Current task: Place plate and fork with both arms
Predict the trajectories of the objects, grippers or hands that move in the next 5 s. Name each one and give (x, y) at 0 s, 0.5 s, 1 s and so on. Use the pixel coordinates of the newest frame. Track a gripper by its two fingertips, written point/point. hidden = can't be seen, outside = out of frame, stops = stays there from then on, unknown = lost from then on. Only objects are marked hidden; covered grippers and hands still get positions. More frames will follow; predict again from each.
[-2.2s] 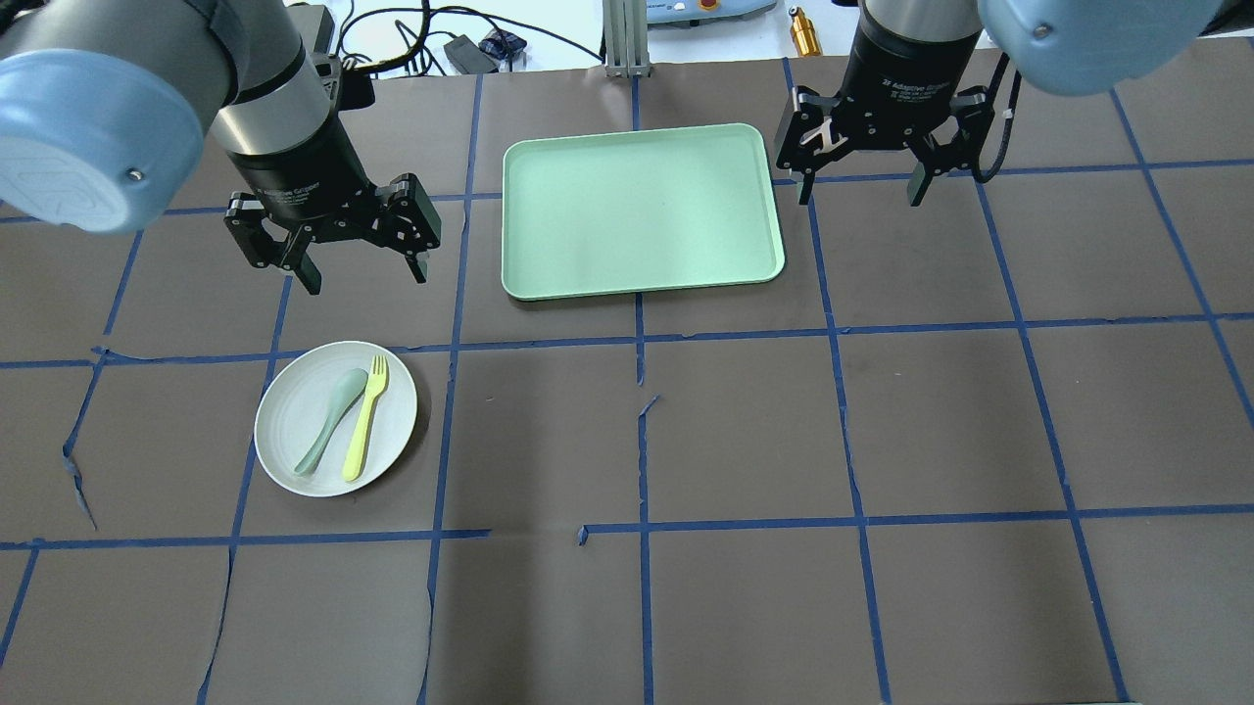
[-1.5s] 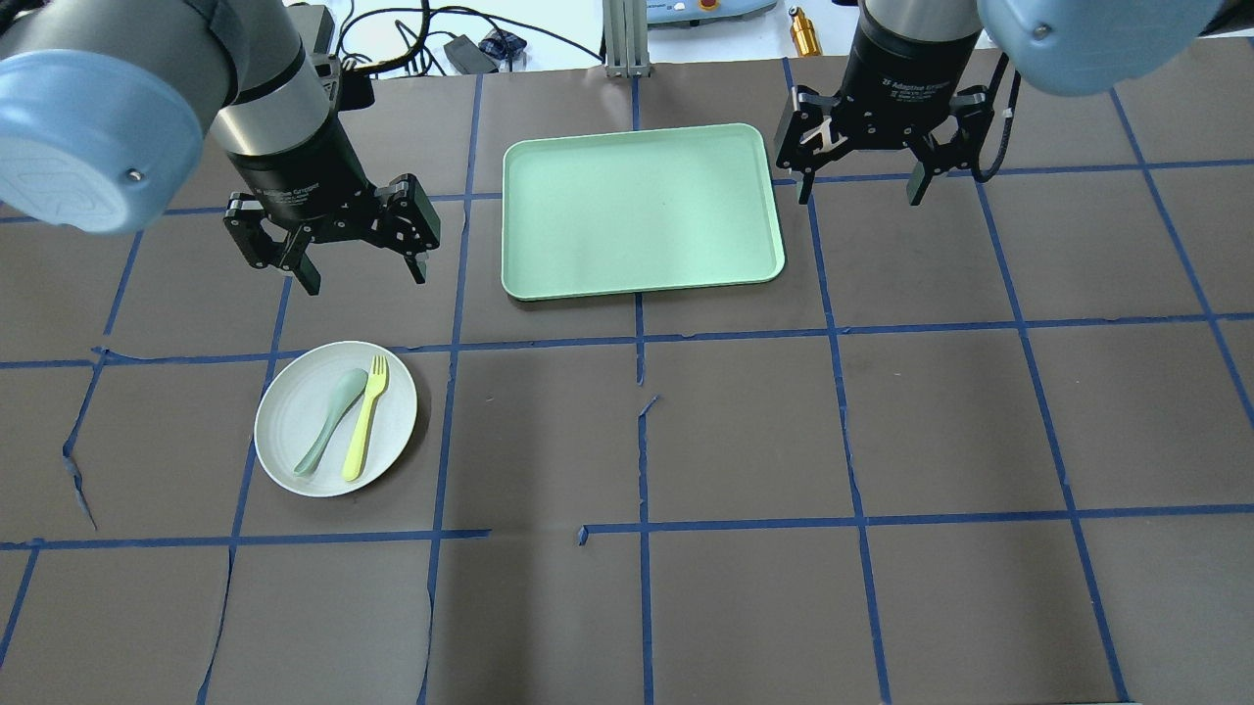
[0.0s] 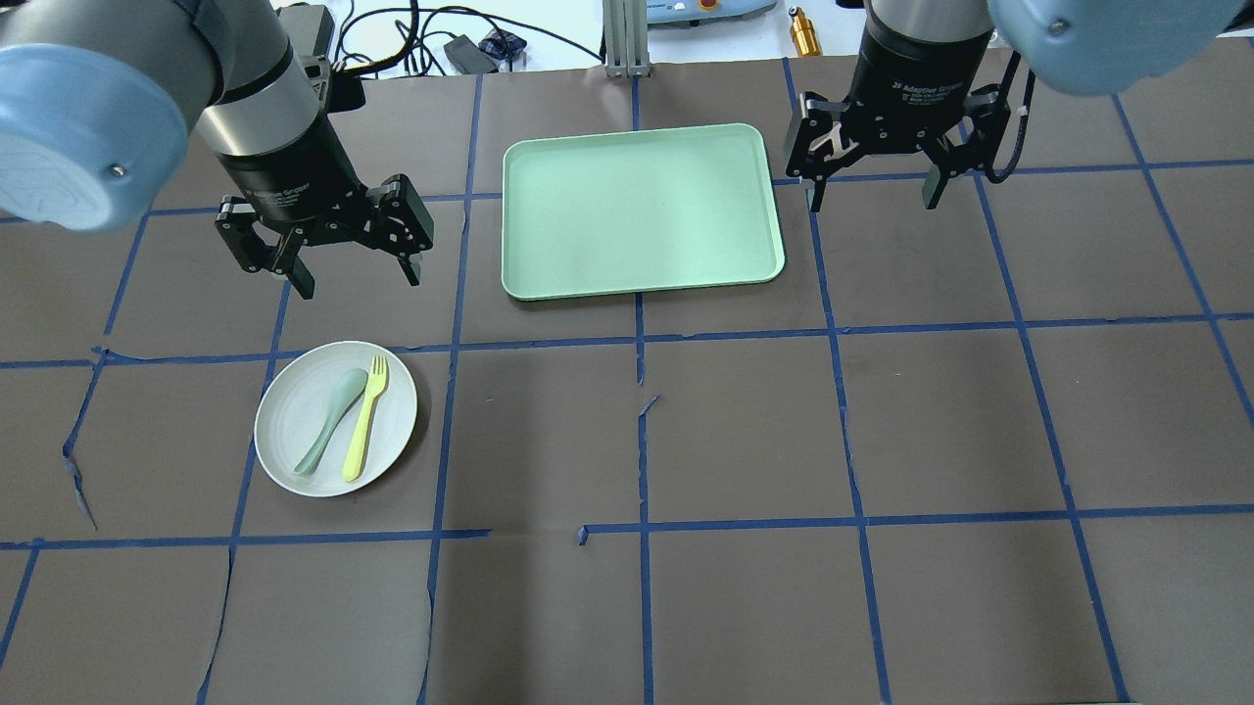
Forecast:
white round plate: (335, 417) (335, 417) (335, 417) (335, 417) (335, 417) (335, 417) (329, 421) (335, 399) (361, 340) (439, 254) (551, 182)
yellow plastic fork: (364, 417) (364, 417) (364, 417) (364, 417) (364, 417) (364, 417) (355, 423) (358, 403) (389, 342) (465, 255) (573, 182)
pale green spoon: (333, 417) (333, 417) (333, 417) (333, 417) (333, 417) (333, 417) (324, 421) (326, 401) (353, 346) (430, 264) (540, 193)
robot's left gripper: (316, 292)/(413, 280) (309, 287)/(405, 274) (228, 291)/(313, 284) (190, 323)/(257, 332) (223, 362)/(270, 374) (251, 393)/(289, 406) (264, 409)/(273, 413) (264, 398)/(267, 399) (277, 345)/(280, 345) (397, 238)/(400, 237) (512, 192)/(515, 191)

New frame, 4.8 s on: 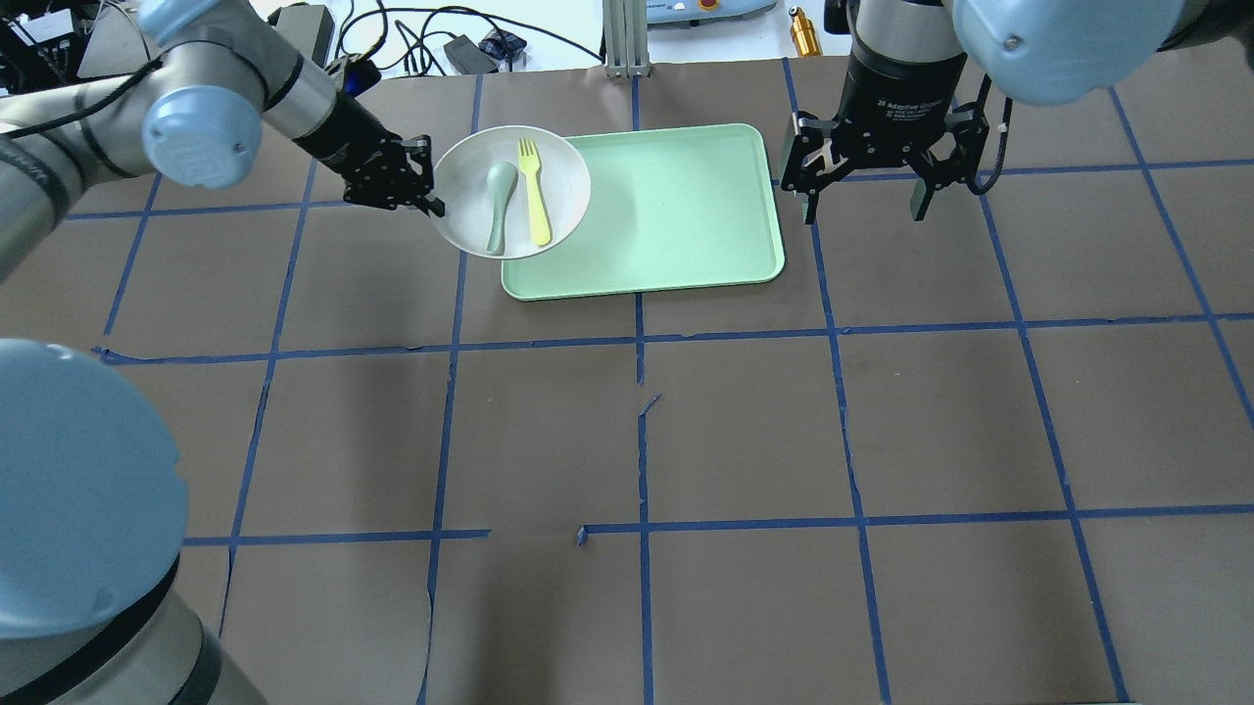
white round plate: (509, 192) (598, 175) (641, 190) stops
yellow plastic fork: (533, 192) (618, 175) (661, 192) stops
pale green spoon: (500, 204) (586, 187) (630, 202) (638, 208) stops
robot's left gripper: (469, 202)/(472, 200) (547, 196)/(550, 195) (575, 208)/(578, 206) (583, 211)/(590, 208) (495, 191)/(549, 177) (344, 208)/(413, 207) (322, 232)/(394, 230) (324, 241)/(396, 240) (321, 248)/(392, 246) stops
robot's right gripper: (814, 216)/(912, 214) (813, 217)/(911, 215) (814, 217)/(912, 214) (812, 217)/(910, 214) (783, 172)/(871, 171) (722, 154)/(792, 152) (686, 172)/(722, 171) (665, 202)/(700, 200) (660, 211)/(693, 208) (666, 216)/(686, 214) (668, 207)/(683, 206)

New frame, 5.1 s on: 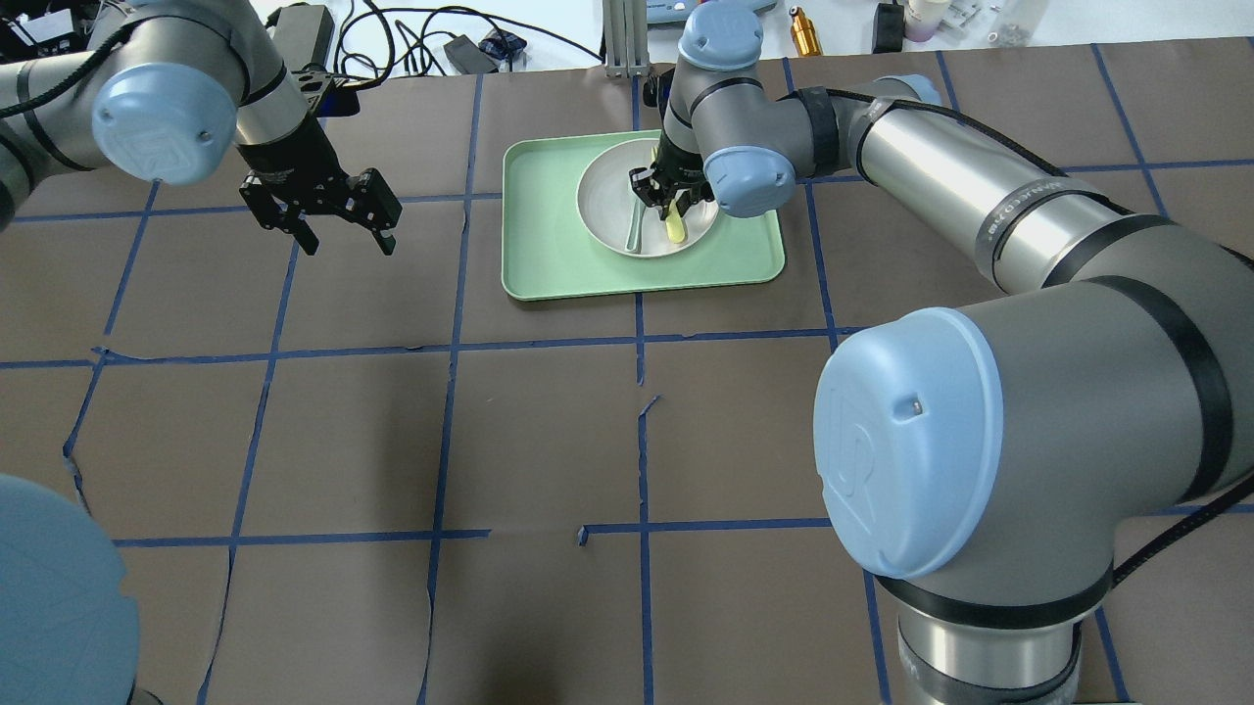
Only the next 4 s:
yellow plastic fork: (670, 194) (684, 158) (705, 172) (727, 191) (738, 203) stops
robot's left gripper: (316, 250)/(387, 250) (315, 249)/(387, 249) (316, 249)/(387, 249) (318, 251)/(390, 251) (316, 254)/(388, 254) (281, 237)/(361, 239) (275, 248)/(364, 240) (338, 261)/(431, 249) (332, 261)/(428, 256)
robot's right gripper: (668, 205)/(683, 204) (679, 173)/(694, 173) (721, 172)/(736, 172) (733, 205)/(748, 205) (732, 211)/(765, 211) (743, 180)/(813, 178) (793, 204)/(883, 197) (809, 247)/(906, 239) (811, 248)/(910, 240)

